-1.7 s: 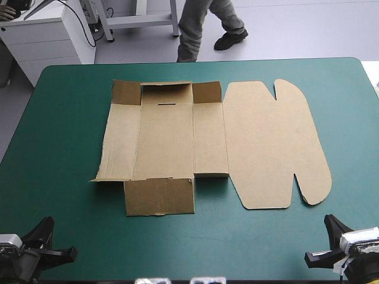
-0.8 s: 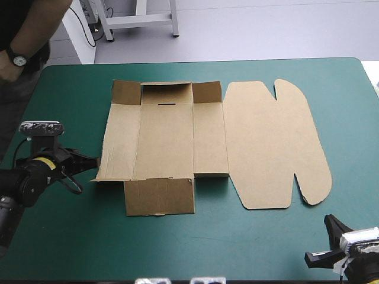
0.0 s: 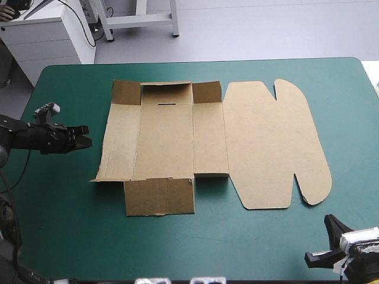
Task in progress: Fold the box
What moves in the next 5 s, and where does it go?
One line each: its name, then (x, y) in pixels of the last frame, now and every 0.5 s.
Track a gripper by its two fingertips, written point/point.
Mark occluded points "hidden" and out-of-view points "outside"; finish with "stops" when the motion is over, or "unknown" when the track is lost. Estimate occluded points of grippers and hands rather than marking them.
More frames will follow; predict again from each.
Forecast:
brown cardboard box: (212, 144) (212, 144) (213, 144) (214, 149) (216, 156) (217, 165) (210, 173) (206, 181) (211, 184) (213, 186) (213, 186)
left gripper: (88, 130)/(91, 143) (91, 152)/(102, 148) (110, 154)/(122, 146) (124, 148)/(132, 143) (126, 143)/(132, 141) (132, 134)/(136, 135) (153, 112)/(155, 117) (170, 95)/(171, 105) (173, 101)/(173, 110) (177, 109)/(177, 115) (177, 109)/(177, 115)
right gripper: (306, 258)/(327, 216) (306, 258)/(327, 216) (306, 258)/(327, 216) (306, 258)/(327, 216) (306, 258)/(327, 216) (306, 258)/(327, 216) (306, 258)/(327, 216) (306, 258)/(327, 216) (306, 258)/(327, 216) (306, 239)/(327, 201) (303, 173)/(324, 148)

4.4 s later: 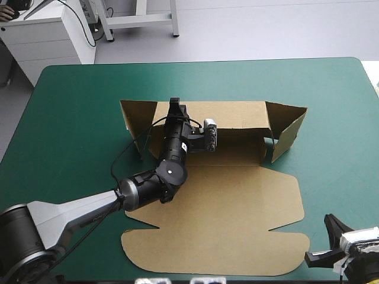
right gripper: (306, 258)/(327, 216) (304, 192)/(325, 163) (292, 125)/(310, 109) (277, 92)/(292, 87) (277, 104)/(287, 99) (277, 125)/(285, 119) (272, 151)/(280, 141) (265, 163)/(274, 151) (258, 164)/(268, 155) (249, 164)/(263, 157) (244, 152)/(262, 147)

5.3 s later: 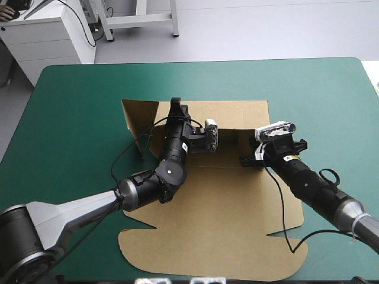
brown cardboard box: (209, 189) (210, 190) (210, 188) (213, 181) (216, 176) (217, 179) (222, 184) (227, 189) (231, 194) (211, 195) (209, 186)
left gripper: (178, 109)/(178, 115) (179, 109)/(179, 116) (175, 104)/(178, 122) (190, 120)/(191, 139) (196, 131)/(201, 153) (164, 122)/(191, 159) (118, 112)/(161, 171) (96, 111)/(123, 153) (75, 111)/(86, 135) (75, 106)/(85, 130) (72, 104)/(83, 128)
right gripper: (250, 142)/(268, 140) (258, 142)/(268, 140) (257, 138)/(265, 136) (257, 130)/(264, 129) (257, 125)/(265, 123) (259, 126)/(266, 124) (260, 127)/(267, 125) (266, 127)/(273, 125) (271, 127)/(278, 125) (259, 129)/(266, 128) (255, 124)/(261, 123)

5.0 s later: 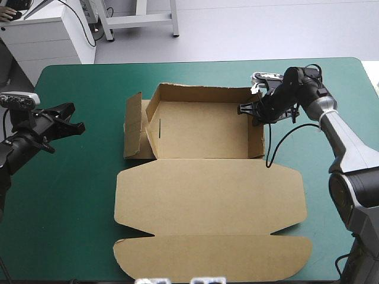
brown cardboard box: (209, 186) (211, 184) (214, 183) (214, 183) (214, 185) (215, 186) (213, 176) (206, 149) (219, 157) (225, 157) (229, 157)
left gripper: (72, 104)/(83, 128) (72, 104)/(83, 128) (72, 104)/(83, 128) (72, 104)/(84, 128) (73, 106)/(84, 127) (75, 107)/(85, 126) (79, 113)/(89, 125) (90, 126)/(98, 124) (121, 123)/(129, 120) (140, 119)/(147, 115) (149, 117)/(154, 113)
right gripper: (255, 124)/(261, 123) (252, 123)/(259, 122) (252, 117)/(262, 116) (252, 108)/(271, 108) (251, 120)/(266, 119) (251, 131)/(261, 129) (255, 128)/(262, 126) (264, 105)/(273, 104) (266, 105)/(275, 103) (268, 106)/(276, 103) (270, 106)/(278, 103)

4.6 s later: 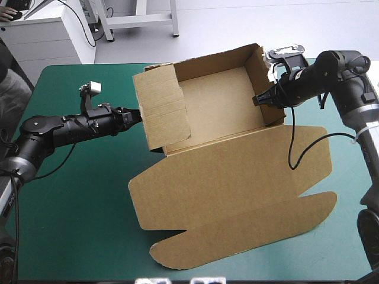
brown cardboard box: (226, 156) (230, 157) (234, 158) (233, 162) (231, 165) (228, 168) (227, 164) (225, 159) (216, 163) (211, 183) (212, 185)
left gripper: (143, 118)/(150, 114) (151, 117)/(156, 113) (158, 116)/(161, 111) (159, 122)/(162, 117) (159, 130)/(163, 125) (158, 137)/(163, 132) (153, 139)/(161, 134) (148, 139)/(159, 135) (145, 133)/(153, 133) (155, 137)/(160, 138) (158, 142)/(162, 143)
right gripper: (268, 105)/(277, 103) (271, 106)/(279, 103) (273, 106)/(281, 103) (267, 107)/(275, 104) (260, 108)/(267, 105) (252, 109)/(259, 106) (252, 106)/(260, 104) (252, 104)/(260, 101) (252, 112)/(260, 110) (254, 134)/(260, 133) (254, 138)/(260, 137)

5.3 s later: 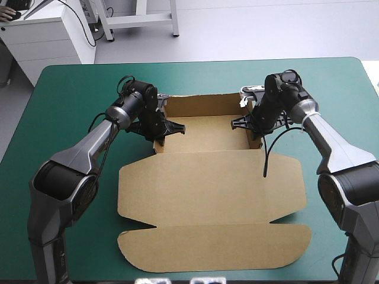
brown cardboard box: (212, 185) (213, 185) (213, 185) (213, 185) (213, 185) (213, 185) (218, 185) (257, 173) (319, 136) (316, 146) (316, 147)
left gripper: (158, 143)/(162, 143) (148, 143)/(170, 146) (144, 132)/(172, 135) (135, 107)/(158, 109) (98, 126)/(119, 136) (93, 176)/(106, 205) (90, 217)/(95, 260) (92, 216)/(98, 260) (92, 217)/(98, 261) (91, 223)/(97, 265) (91, 221)/(97, 264)
right gripper: (253, 138)/(260, 137) (249, 142)/(266, 138) (238, 124)/(266, 121) (244, 110)/(270, 107) (253, 121)/(278, 117) (246, 131)/(271, 128) (245, 138)/(267, 135) (292, 121)/(298, 119) (375, 103)/(378, 104) (367, 124)/(375, 126) (348, 109)/(364, 110)

